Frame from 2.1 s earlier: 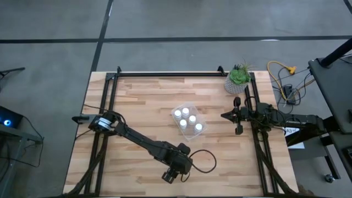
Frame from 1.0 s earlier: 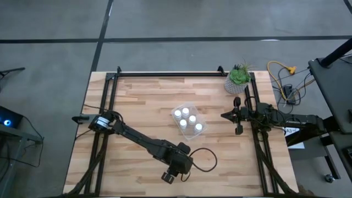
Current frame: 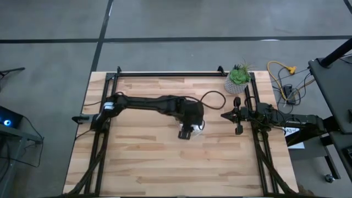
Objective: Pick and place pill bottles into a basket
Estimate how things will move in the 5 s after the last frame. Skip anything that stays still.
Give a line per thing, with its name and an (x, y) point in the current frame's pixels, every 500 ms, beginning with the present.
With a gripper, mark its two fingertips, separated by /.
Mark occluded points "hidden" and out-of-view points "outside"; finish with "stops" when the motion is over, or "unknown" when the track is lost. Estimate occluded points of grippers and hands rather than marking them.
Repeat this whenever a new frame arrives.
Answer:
robot's left gripper: (195, 122)/(194, 128) (193, 122)/(192, 128) (194, 125)/(193, 130) (193, 127)/(192, 132) (193, 129)/(192, 134) (193, 128)/(191, 134) (193, 128)/(192, 135) (193, 126)/(191, 133) (191, 122)/(189, 130) (169, 116)/(168, 124) (150, 110)/(150, 118)

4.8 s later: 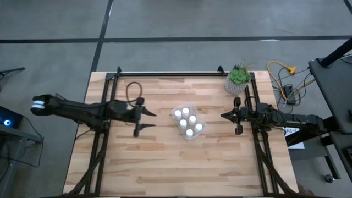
robot's left gripper: (157, 114)/(156, 123) (146, 109)/(146, 117) (143, 112)/(143, 119) (140, 111)/(141, 119) (141, 112)/(141, 120) (141, 114)/(141, 119) (141, 117)/(141, 117) stops

